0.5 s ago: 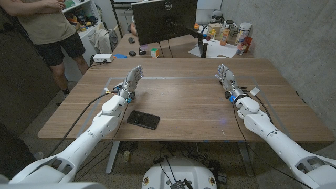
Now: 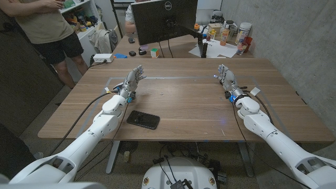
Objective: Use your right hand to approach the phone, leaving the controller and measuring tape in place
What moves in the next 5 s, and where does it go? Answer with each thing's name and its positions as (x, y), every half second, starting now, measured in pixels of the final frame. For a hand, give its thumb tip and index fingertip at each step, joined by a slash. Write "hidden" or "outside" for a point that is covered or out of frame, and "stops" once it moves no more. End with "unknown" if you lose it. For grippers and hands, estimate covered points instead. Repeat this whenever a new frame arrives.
right robot hand: (214, 76)/(219, 66) (213, 78)/(218, 66) (212, 79)/(216, 67) (208, 82)/(210, 69) (200, 86)/(200, 73) (190, 92)/(188, 79) (179, 96)/(175, 84) (168, 97)/(162, 87) (158, 98)/(150, 90) (141, 94)/(145, 90) (132, 104)/(137, 94)

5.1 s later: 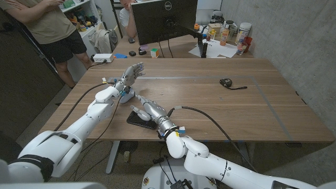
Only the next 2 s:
right robot hand: (131, 106)/(136, 95) (126, 117)/(128, 103) (124, 123)/(123, 109) stops

